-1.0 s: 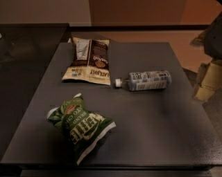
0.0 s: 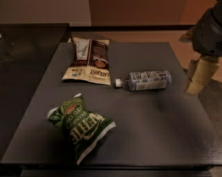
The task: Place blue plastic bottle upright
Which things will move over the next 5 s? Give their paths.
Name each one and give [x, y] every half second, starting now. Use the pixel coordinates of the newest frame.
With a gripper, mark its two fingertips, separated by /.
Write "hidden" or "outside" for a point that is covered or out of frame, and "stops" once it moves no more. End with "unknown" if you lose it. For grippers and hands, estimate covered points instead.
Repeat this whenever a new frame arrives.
blue plastic bottle with white cap: [146, 81] [146, 81] [146, 81] [146, 81] [146, 81] [146, 81] [146, 81] [147, 78] [149, 68] [148, 60] [144, 53]
robot gripper with beige fingers: [190, 95]/[180, 40] [175, 92]/[164, 41] [162, 93]/[148, 46] [154, 96]/[138, 53] [150, 99]/[133, 59] [146, 99]/[133, 66] [141, 94]/[135, 73] [141, 88]/[137, 70] [143, 77]/[140, 60] [139, 66]/[140, 51] [136, 56]/[137, 44]

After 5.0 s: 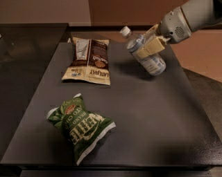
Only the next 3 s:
blue plastic bottle with white cap: [144, 53] [146, 51] [148, 49] [150, 48] [153, 51] [154, 53] [154, 55]
robot gripper with beige fingers: [136, 56]/[137, 44] [139, 53]/[140, 42] [141, 50]/[143, 40] [144, 49]/[146, 40] [148, 52]/[149, 42] [149, 55]/[150, 45] [149, 58]/[150, 47]

